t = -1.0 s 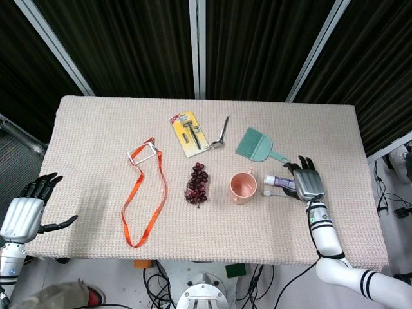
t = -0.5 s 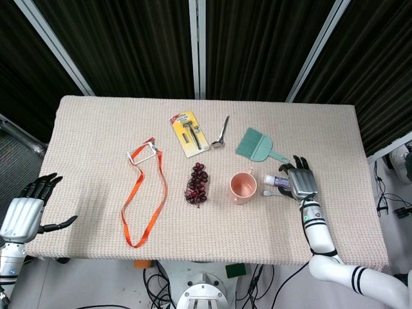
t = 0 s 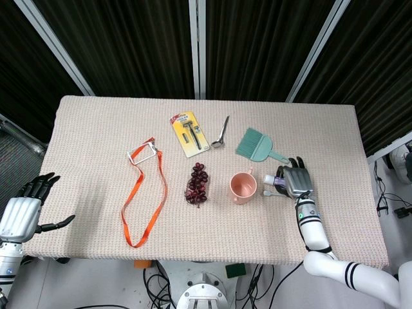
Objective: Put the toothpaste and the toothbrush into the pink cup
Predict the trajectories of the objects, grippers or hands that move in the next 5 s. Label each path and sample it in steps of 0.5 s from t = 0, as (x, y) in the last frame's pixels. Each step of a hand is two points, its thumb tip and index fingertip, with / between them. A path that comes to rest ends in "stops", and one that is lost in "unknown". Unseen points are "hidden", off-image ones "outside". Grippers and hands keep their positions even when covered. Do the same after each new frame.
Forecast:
purple toothpaste tube: (285, 183) (288, 174) (270, 158) (243, 174) (241, 180) (238, 185) stops
right robot hand: (276, 185)/(277, 174) (280, 175)/(283, 165) (265, 162)/(272, 148) (239, 176)/(246, 163) (239, 183)/(242, 170) (236, 190)/(239, 175) (234, 191)/(239, 178) (238, 192)/(241, 173) (254, 185)/(261, 158) (289, 191)/(291, 172) (299, 200)/(299, 187)

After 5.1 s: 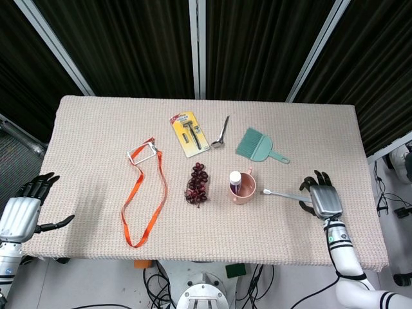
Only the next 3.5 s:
gray toothbrush: (289, 196) (289, 196) (289, 196) (289, 195) (298, 185) (282, 176) (260, 175) (247, 177)
right robot hand: (299, 201)/(300, 189) (291, 200)/(291, 191) (288, 199)/(289, 192) (287, 198)/(289, 191) (296, 188)/(298, 182) (281, 178)/(283, 172) (259, 180)/(261, 165) (245, 187)/(249, 158)

